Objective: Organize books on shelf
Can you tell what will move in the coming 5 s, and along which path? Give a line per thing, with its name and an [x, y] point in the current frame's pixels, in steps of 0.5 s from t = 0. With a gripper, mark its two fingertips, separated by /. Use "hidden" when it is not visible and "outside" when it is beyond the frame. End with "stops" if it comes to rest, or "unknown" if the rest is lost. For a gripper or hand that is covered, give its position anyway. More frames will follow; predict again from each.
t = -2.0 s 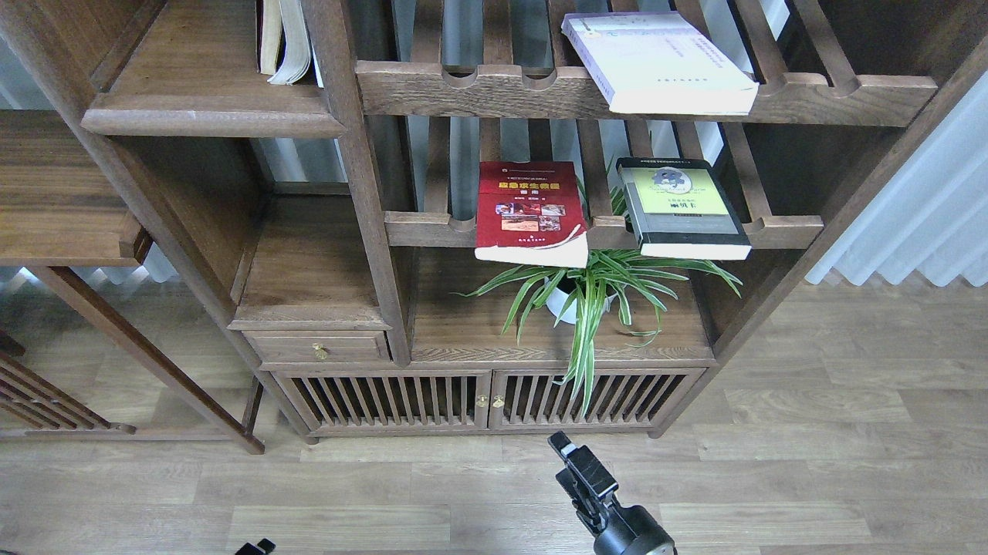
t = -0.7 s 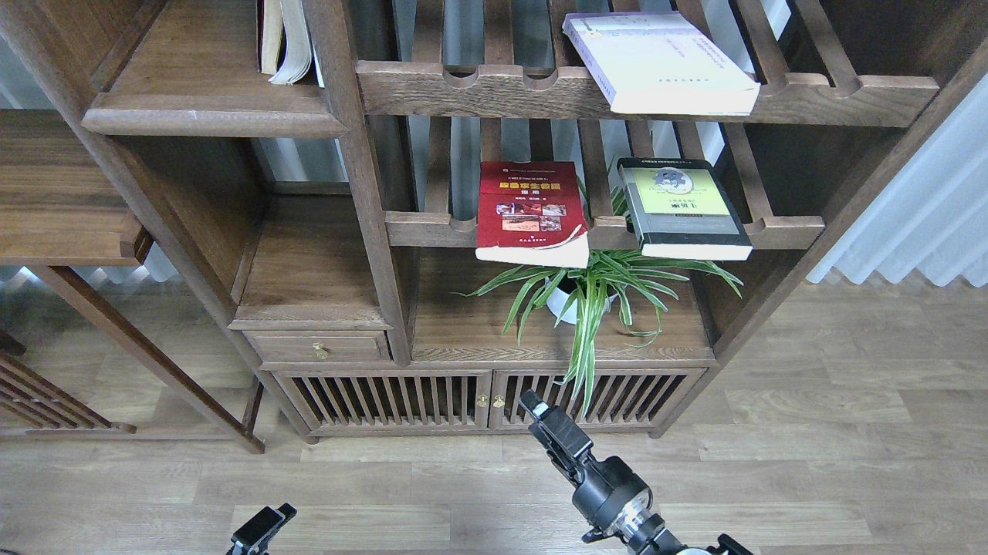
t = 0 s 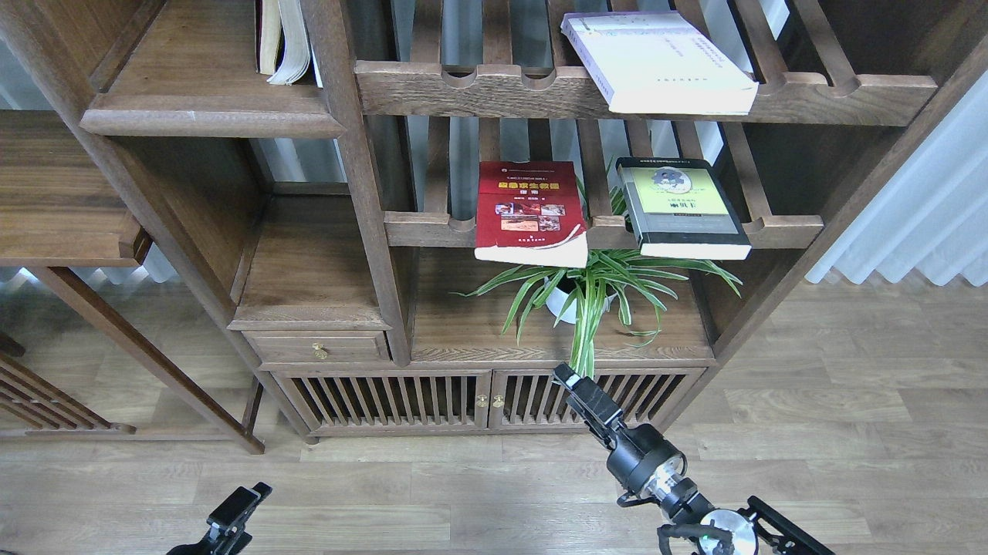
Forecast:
green and dark grey book: [681, 207] [681, 207] [683, 206] [685, 205] [702, 184] [773, 218] [774, 319] [650, 385] [594, 374] [537, 363] [488, 358]
robot's left gripper: [243, 487]/[292, 521] [235, 497]/[286, 527] [231, 496]/[283, 526] [224, 497]/[277, 525] [224, 498]/[277, 526] [222, 501]/[275, 528] [222, 507]/[275, 534] [239, 456]/[289, 487] [277, 353]/[322, 400] [344, 265]/[393, 327] [343, 308]/[399, 362]
robot's right gripper: [590, 361]/[544, 402] [651, 265]/[591, 285] [689, 215]/[638, 221] [687, 238]/[670, 238] [700, 219]/[698, 219] [775, 241]/[774, 240] [806, 371]/[804, 370] [678, 422]/[676, 422] [664, 410]/[662, 411] [609, 396]/[608, 397] [516, 387]/[515, 388]

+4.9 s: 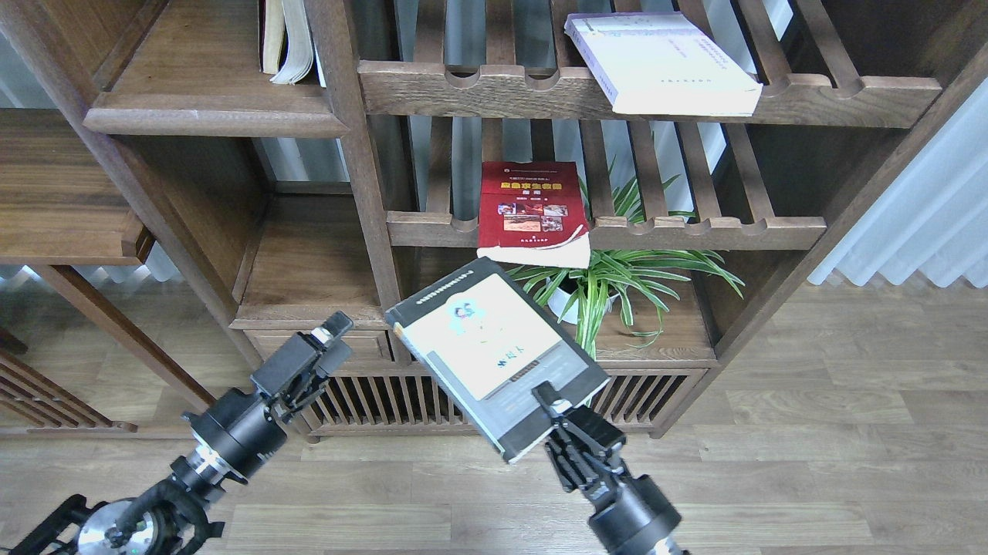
green and dark grey book: [496, 356] [455, 364] [448, 373] [446, 377] [442, 369] [410, 352] [329, 309] [242, 245] [142, 111] [54, 25] [15, 3]
robot's left gripper: [336, 305]/[391, 360] [389, 302]/[447, 356] [404, 326]/[449, 375] [443, 356]/[457, 372] [453, 360]/[456, 363] [418, 336]/[421, 340] [340, 317]/[344, 321] [268, 256]/[272, 260] [138, 84]/[145, 91] outside outside
robot's right gripper: [526, 387]/[525, 388] [486, 401]/[485, 403] [477, 409]/[475, 410] [473, 412]/[471, 413] [480, 407]/[468, 416] [512, 388]/[451, 431] [513, 397]/[453, 441] [515, 407]/[458, 450] [517, 415]/[462, 459] stops

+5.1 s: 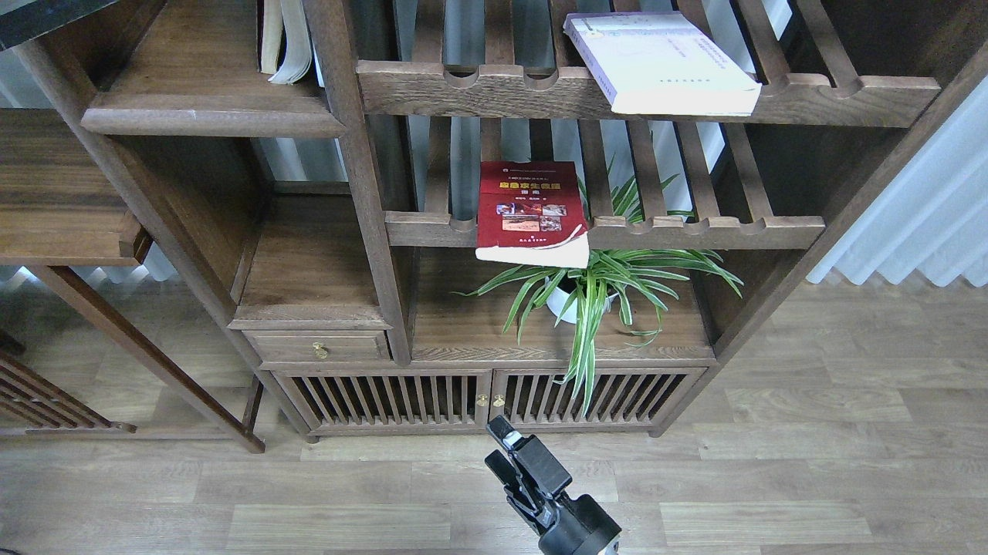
green and dark grey book: [8, 0] [79, 0] [130, 0] [160, 0] [190, 0] [205, 0] [212, 0] [219, 2] [230, 16] stops
robot's left gripper: outside outside outside outside outside outside outside outside outside outside outside/[233, 76]
robot's right gripper: [515, 416]/[460, 460] [515, 415]/[460, 460] [516, 415]/[461, 459] [517, 409]/[462, 452] [518, 409]/[463, 451] [517, 391]/[461, 434] [515, 349]/[458, 391] [516, 322]/[458, 364] [518, 320]/[460, 361] [552, 274]/[490, 309] [567, 199]/[496, 235]

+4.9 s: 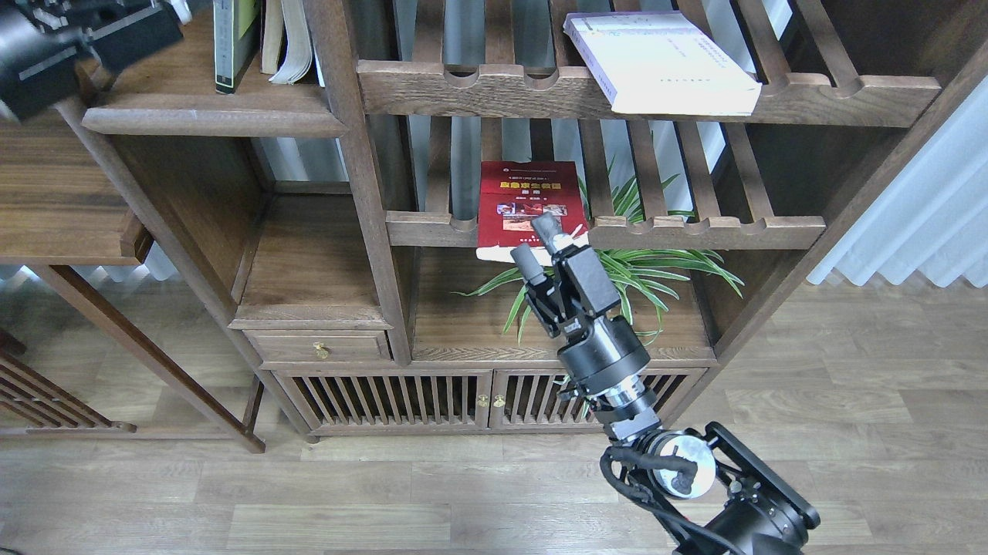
pale lavender book: [659, 63] [659, 63] [659, 63] [659, 63] [661, 57] [663, 54] [576, 99] [510, 193] [505, 240] [486, 272] [471, 284]
robot's left gripper: outside/[217, 22] [230, 149]/[265, 227] [210, 149]/[253, 225] [214, 156]/[257, 231] [222, 171]/[265, 244] [223, 176]/[267, 248] [273, 192]/[327, 256] [369, 204]/[434, 258] [356, 214]/[420, 266] [423, 226]/[459, 254] [465, 257]/[468, 260]
robot's right gripper: [556, 216]/[487, 252] [577, 148]/[501, 184] [645, 88]/[564, 116] [692, 75]/[612, 97] [689, 65]/[636, 75] [694, 81]/[689, 82] [600, 146]/[596, 147] [540, 238]/[535, 239] [547, 267]/[542, 268] [518, 302]/[514, 304] [521, 308]/[499, 319]

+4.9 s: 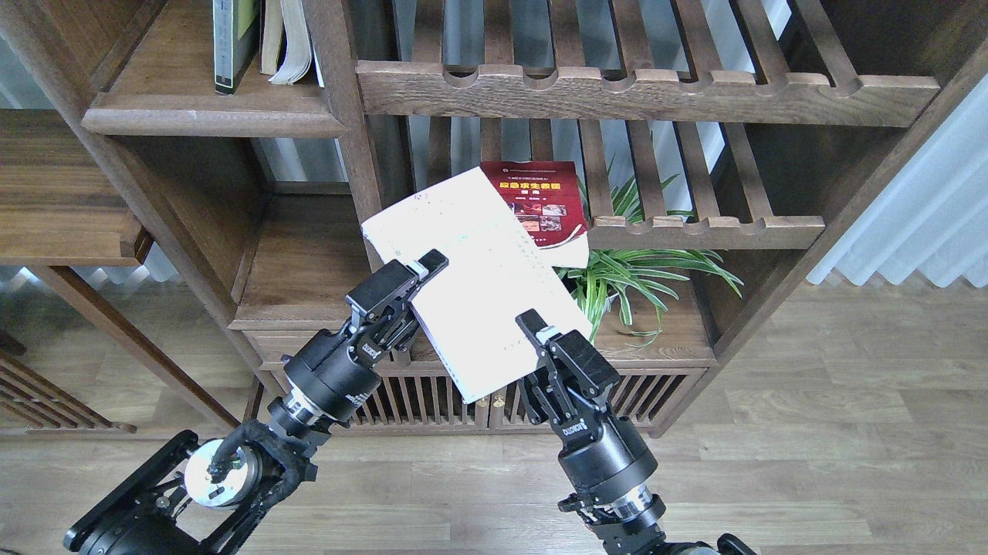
pale lavender book: [476, 284] [452, 288] [259, 63] hidden hidden hidden hidden hidden hidden hidden hidden
robot's left gripper: [461, 253]/[465, 256] [427, 255]/[429, 258] [238, 10]/[241, 13] outside outside outside outside outside outside outside outside
robot's right gripper: [514, 310]/[509, 312] [535, 309]/[467, 354] [542, 311]/[476, 353] [551, 310]/[485, 349] [548, 309]/[482, 347] [546, 308]/[479, 346] [544, 309]/[477, 347] [543, 308]/[476, 347] [541, 311]/[475, 350] [539, 304]/[472, 344] [534, 267]/[465, 310]

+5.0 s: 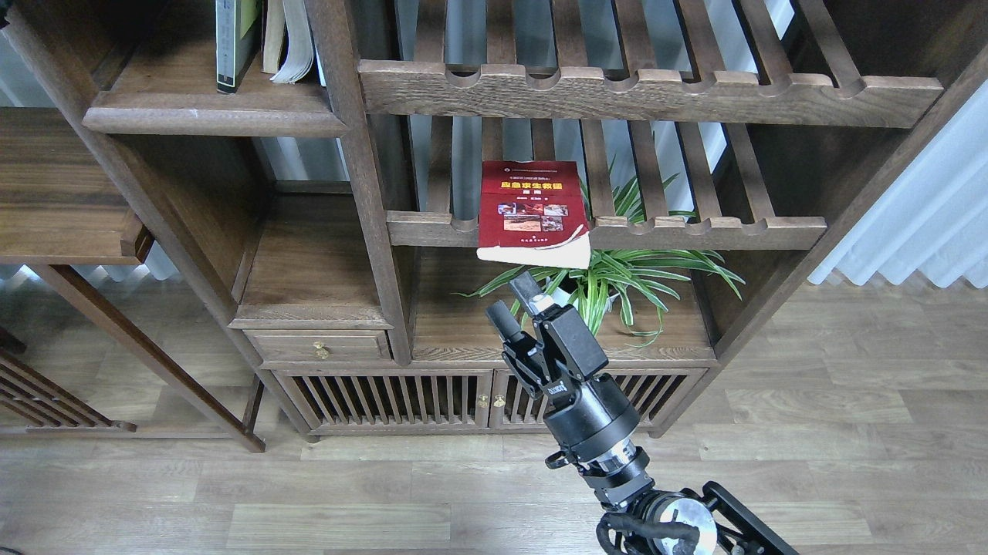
pale lavender book: hidden hidden hidden [201, 3] [196, 8] [190, 28] [188, 34] [203, 32] stops
robot's left gripper: outside outside outside outside outside outside/[195, 6] [166, 110]/[221, 163] [174, 337]/[228, 378] [180, 362]/[234, 400] [178, 365]/[232, 403] [220, 378]/[270, 419]
robot's right gripper: [534, 267]/[465, 309] [533, 270]/[464, 312] [532, 277]/[465, 319] [531, 305]/[468, 343] [514, 301]/[451, 343] [501, 326]/[442, 369] [496, 344]/[440, 388] [511, 315]/[457, 355] [525, 255]/[470, 290] [544, 239]/[492, 271] [528, 242]/[512, 251]

